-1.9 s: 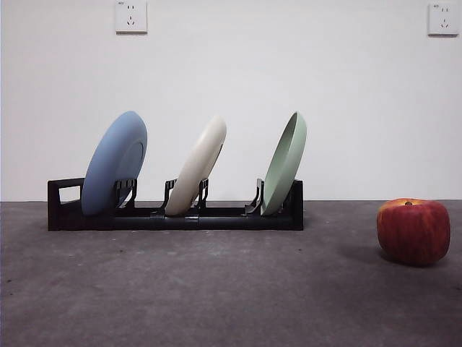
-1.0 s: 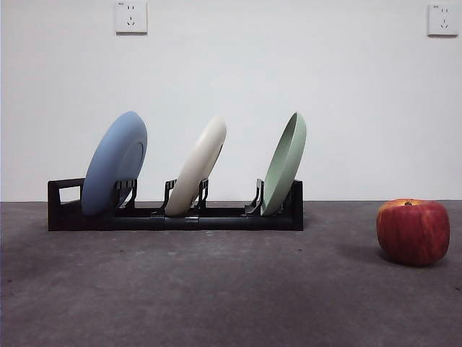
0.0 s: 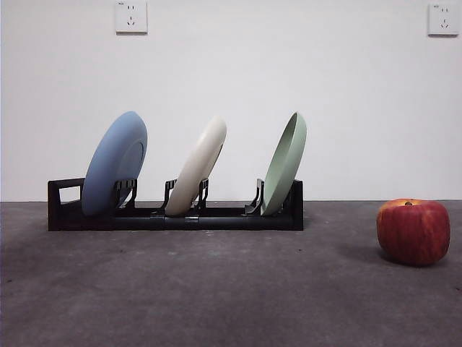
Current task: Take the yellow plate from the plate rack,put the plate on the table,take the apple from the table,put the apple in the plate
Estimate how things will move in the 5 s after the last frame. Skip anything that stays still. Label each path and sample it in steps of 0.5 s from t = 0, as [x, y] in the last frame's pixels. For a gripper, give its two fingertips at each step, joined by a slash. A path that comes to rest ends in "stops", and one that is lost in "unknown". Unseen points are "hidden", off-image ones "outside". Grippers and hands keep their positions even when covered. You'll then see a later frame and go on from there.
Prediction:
pale yellow plate: [196, 166] [196, 166] [196, 166] [196, 165] [197, 162] [199, 127] [199, 58] [203, 138] [195, 231] [195, 264] [195, 267]
left gripper: outside outside [177, 92]/[215, 82] [198, 137]/[231, 137] [207, 137]/[223, 138] [213, 119]/[219, 119] outside [217, 150]/[219, 159] [217, 245]/[219, 255] [225, 289]/[230, 314] [258, 227]/[274, 249]

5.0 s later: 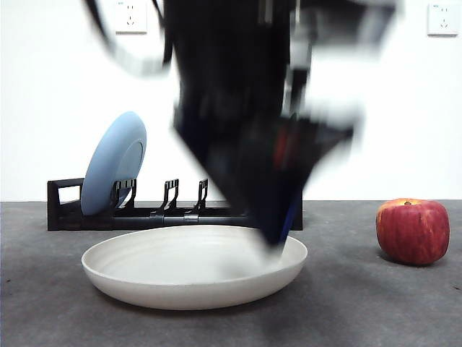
red apple: [413, 231] [413, 231] [413, 231] [413, 231] [386, 225] [280, 224] [212, 229] [207, 236] [202, 236] stops
right gripper: outside [426, 59]/[461, 71] [374, 195]/[441, 200] [377, 233]/[447, 233] [356, 226]/[420, 220] [249, 226]/[315, 219] [180, 232]/[247, 224] [173, 243]/[246, 238] [180, 209]/[258, 214] [241, 99]/[320, 121] [319, 0]/[393, 25]

